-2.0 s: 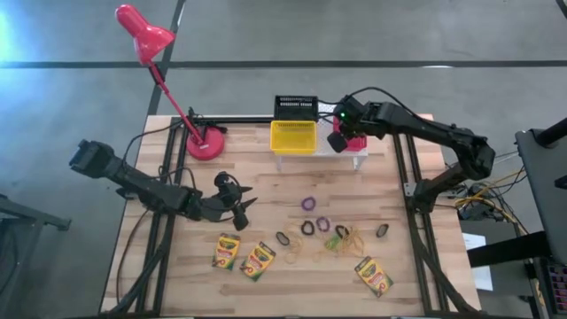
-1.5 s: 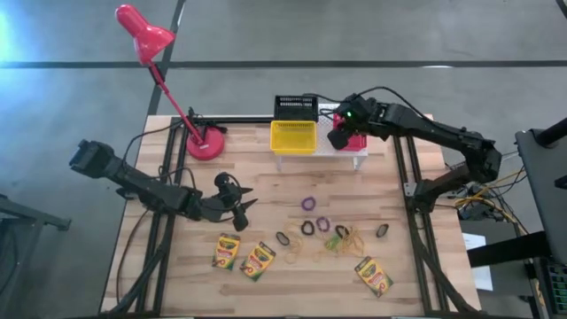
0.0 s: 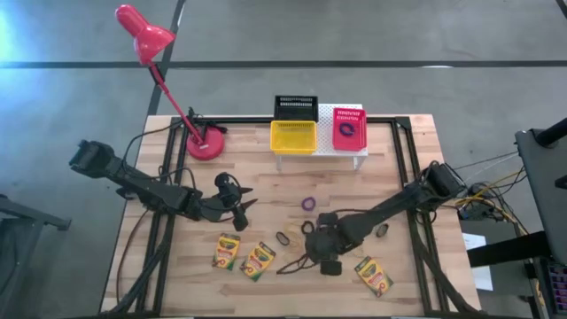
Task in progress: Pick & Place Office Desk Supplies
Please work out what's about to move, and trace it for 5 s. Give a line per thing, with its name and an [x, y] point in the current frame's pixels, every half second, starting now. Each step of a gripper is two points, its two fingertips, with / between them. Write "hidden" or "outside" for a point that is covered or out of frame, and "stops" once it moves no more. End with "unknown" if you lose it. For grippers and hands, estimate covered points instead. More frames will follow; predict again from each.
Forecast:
tan rubber band: hidden hidden hidden [283, 190] [286, 127] [298, 102] [298, 106] [303, 110] [307, 115] stops
robot's left gripper: [253, 190]/[258, 199] [254, 191]/[258, 201] [254, 191]/[258, 201] [253, 188]/[258, 197] [252, 181]/[257, 190] [253, 182]/[258, 191] [253, 182]/[258, 191] [253, 182]/[258, 191] [253, 182]/[258, 192] [256, 190]/[259, 200] [238, 230]/[240, 239]
robot's right gripper: [321, 253]/[321, 245] [322, 250]/[322, 247] [301, 244]/[301, 244] [274, 178]/[274, 178] [287, 97]/[287, 97] [300, 102]/[300, 102] [303, 111]/[304, 109] [294, 110]/[297, 104] [289, 183]/[290, 178] [298, 217]/[298, 214] [301, 210]/[301, 207]

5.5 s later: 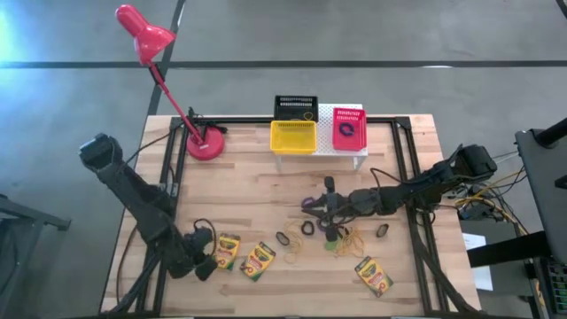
yellow crayon box: [226, 252] [237, 241] [248, 221] [248, 221] [248, 221] [248, 221] [248, 222] [249, 223] [251, 224] [254, 224] [258, 225]
robot's left gripper: [212, 261]/[217, 267] [229, 243]/[232, 247] [247, 223]/[249, 227] [234, 240]/[235, 246] [235, 240]/[236, 246] [236, 234]/[237, 239] [234, 233]/[236, 238] [238, 235]/[240, 239] [239, 233]/[240, 236] stops
robot's right gripper: [301, 210]/[301, 207] [301, 206]/[301, 203] [298, 207]/[298, 204] [262, 217]/[263, 210] [253, 211]/[256, 203] [258, 217]/[261, 210] [258, 220]/[261, 213] [256, 224]/[259, 217] [253, 222]/[255, 217] [253, 218]/[254, 218] [264, 221]/[264, 221]

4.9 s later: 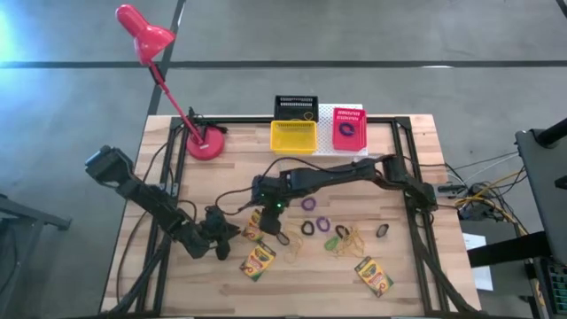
yellow crayon box: [256, 225] [273, 198] [292, 141] [292, 130] [292, 132] [293, 134] [294, 136] [296, 136] [292, 139] stops
robot's left gripper: [240, 229]/[241, 232] [240, 225]/[242, 228] [243, 214]/[244, 218] stops
robot's right gripper: [262, 219]/[262, 219] [282, 195]/[282, 195] [307, 138]/[307, 138] [302, 131]/[302, 131] [301, 131]/[301, 131] [299, 134]/[299, 133] [296, 140]/[299, 137] [296, 138]/[302, 133] [296, 144]/[303, 138] [294, 141]/[305, 132] [309, 171]/[318, 155]

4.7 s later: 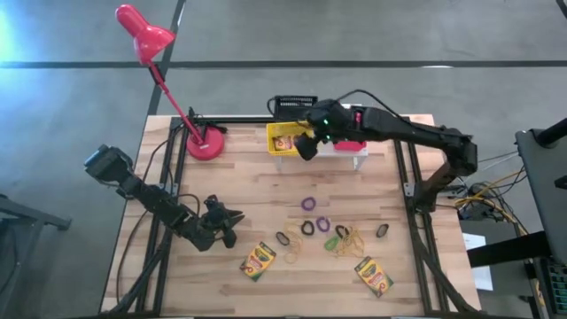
purple hair tie: [322, 224] [322, 224] [322, 224] [322, 224] [323, 224] [324, 223] [325, 222] [327, 222] [327, 222] [321, 221] [309, 212]
robot's right gripper: [297, 141]/[308, 129] [320, 194]/[328, 178] [342, 241]/[346, 228] [321, 224]/[324, 213] [326, 224]/[330, 214] [326, 224]/[328, 216] [325, 223]/[328, 215] [327, 225]/[330, 217] [326, 224]/[328, 217] [321, 218]/[321, 217] [306, 209]/[306, 206]

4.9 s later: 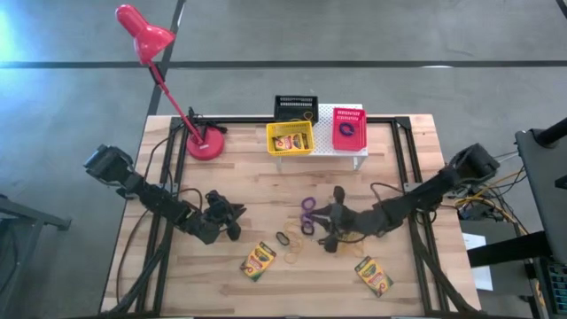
purple hair tie: [307, 219] [320, 183] [334, 148] [342, 127] hidden hidden hidden [342, 140] stops
robot's right gripper: [306, 214]/[306, 212] [340, 136]/[341, 134] [356, 117]/[358, 116] [345, 132]/[346, 131] [344, 136]/[346, 135] [340, 138]/[345, 134] [344, 137]/[351, 129] [350, 193]/[354, 185] [373, 227]/[378, 222] [373, 237]/[378, 232] [375, 239]/[379, 235]

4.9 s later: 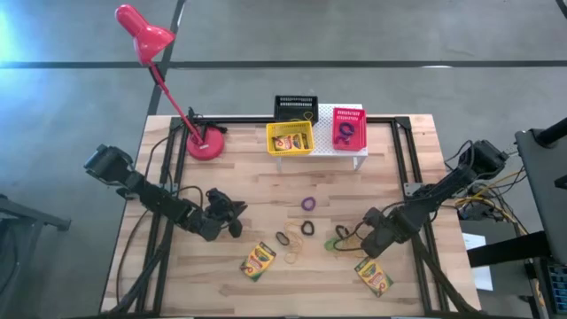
dark oval band: hidden hidden hidden [296, 137] [299, 117] [300, 107] [300, 110] stops
robot's left gripper: [246, 203]/[248, 206] [246, 203]/[248, 206] [246, 201]/[248, 204] [246, 201]/[248, 204] [246, 201]/[248, 204] [246, 201]/[248, 204] [247, 188]/[249, 190] [253, 149]/[253, 149] [265, 141]/[265, 141] [270, 135]/[270, 135] [270, 134]/[270, 134]
robot's right gripper: [375, 240]/[379, 235] [359, 233]/[359, 233] [308, 211]/[308, 211] [298, 116]/[298, 116] [296, 107]/[297, 107] [307, 110]/[311, 107] [321, 134]/[326, 126] [338, 208]/[339, 201] [335, 215]/[337, 208] [335, 210]/[337, 204] [335, 208]/[337, 202]

